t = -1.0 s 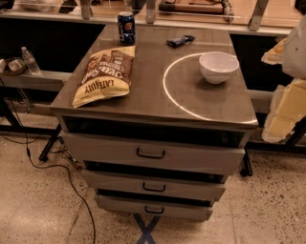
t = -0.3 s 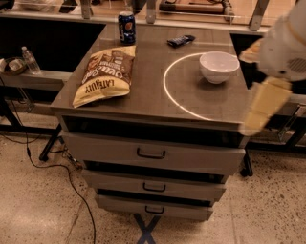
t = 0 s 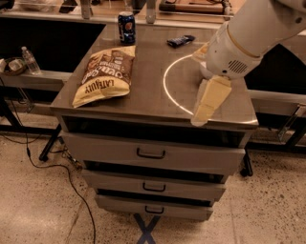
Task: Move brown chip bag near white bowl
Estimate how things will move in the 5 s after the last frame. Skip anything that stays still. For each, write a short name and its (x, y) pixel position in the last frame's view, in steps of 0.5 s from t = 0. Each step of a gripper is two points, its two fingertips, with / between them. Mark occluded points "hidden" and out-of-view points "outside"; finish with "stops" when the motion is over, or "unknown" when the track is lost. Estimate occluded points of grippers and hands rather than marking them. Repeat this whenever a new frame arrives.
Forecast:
brown chip bag: (106, 75) (106, 75) (106, 75) (106, 75) (106, 75) (107, 75) (108, 74) (126, 73) (149, 72) (164, 73) (174, 73)
robot gripper with yellow fingers: (197, 123)/(193, 57) (186, 121)/(185, 57) (158, 117)/(164, 58) (135, 113)/(145, 60) (119, 109)/(132, 61) (108, 100)/(119, 71) (111, 88)/(117, 76) (132, 83)/(136, 75) (157, 81)/(160, 74) (171, 82)/(174, 75) (182, 82)/(185, 76)

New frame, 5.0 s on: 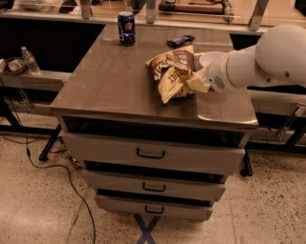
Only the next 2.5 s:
robot gripper with yellow fingers: (182, 82)/(185, 76) (181, 86)/(186, 74) (180, 90)/(187, 73) (173, 102)/(192, 66) (188, 88)/(213, 51) (203, 73)/(232, 38)

